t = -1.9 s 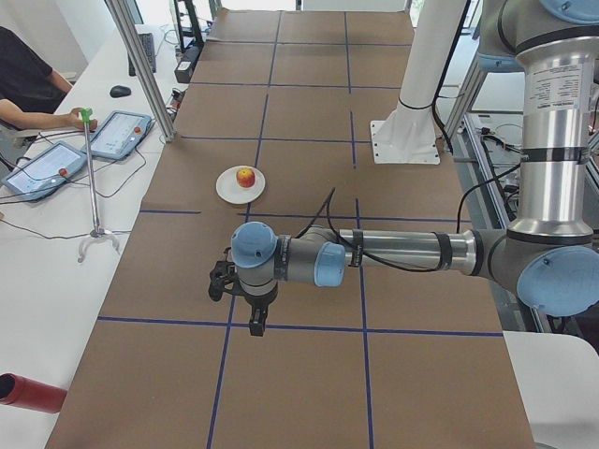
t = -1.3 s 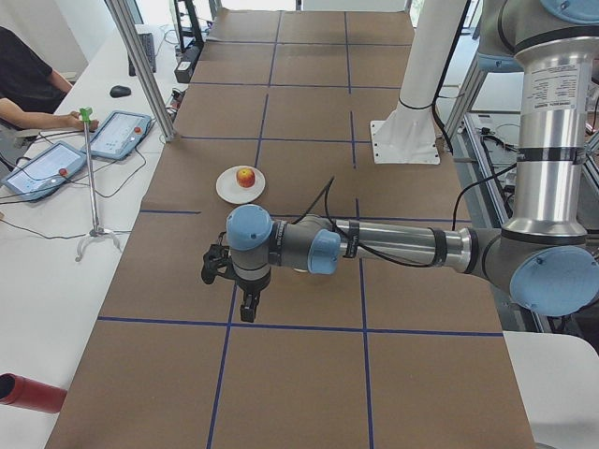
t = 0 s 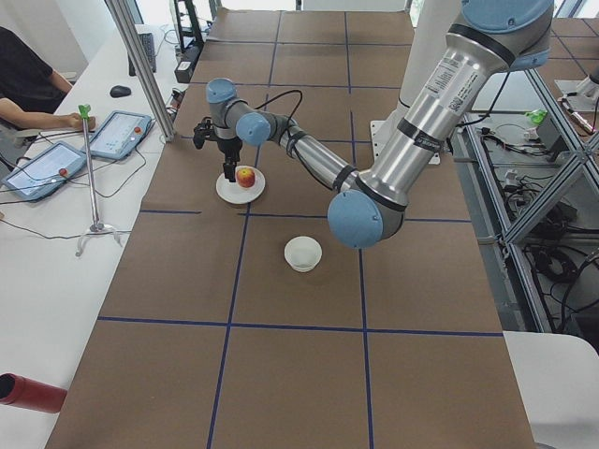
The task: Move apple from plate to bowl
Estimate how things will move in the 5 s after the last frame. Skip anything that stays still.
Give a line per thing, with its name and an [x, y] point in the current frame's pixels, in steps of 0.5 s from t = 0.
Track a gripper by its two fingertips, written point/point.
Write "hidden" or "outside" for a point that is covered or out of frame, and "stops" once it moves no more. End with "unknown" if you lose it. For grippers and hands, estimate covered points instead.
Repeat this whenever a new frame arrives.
red and yellow apple: [245, 177] [245, 177] [245, 177] [245, 177] [245, 177] [244, 177] [248, 181] [261, 191] [274, 201] [288, 218] [301, 237]
robot gripper: [230, 181]/[233, 168] [239, 177]/[241, 165] [242, 179]/[243, 167] [244, 181]/[245, 169] [246, 183]/[247, 171] [243, 183]/[244, 172] [246, 186]/[248, 176] [260, 197]/[261, 186] [274, 207]/[275, 196] [290, 225]/[291, 213] [305, 245]/[305, 232]

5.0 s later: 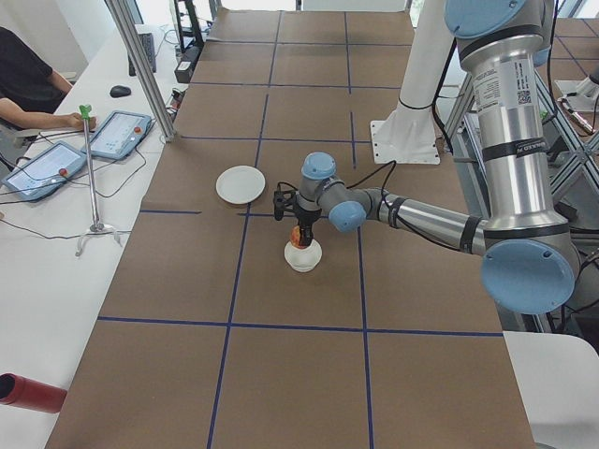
red and yellow apple: [300, 237] [302, 242] [303, 247] [304, 252] [304, 255] [304, 257] hidden hidden hidden hidden hidden
robot gripper: [305, 244]/[305, 232] [306, 250]/[306, 237] [306, 255]/[306, 242] [308, 260]/[308, 246] [302, 256]/[303, 241] [291, 251]/[293, 234] [270, 280]/[272, 262] [249, 313]/[253, 294] [243, 334]/[247, 313] [252, 341]/[255, 319] [260, 348]/[263, 326]

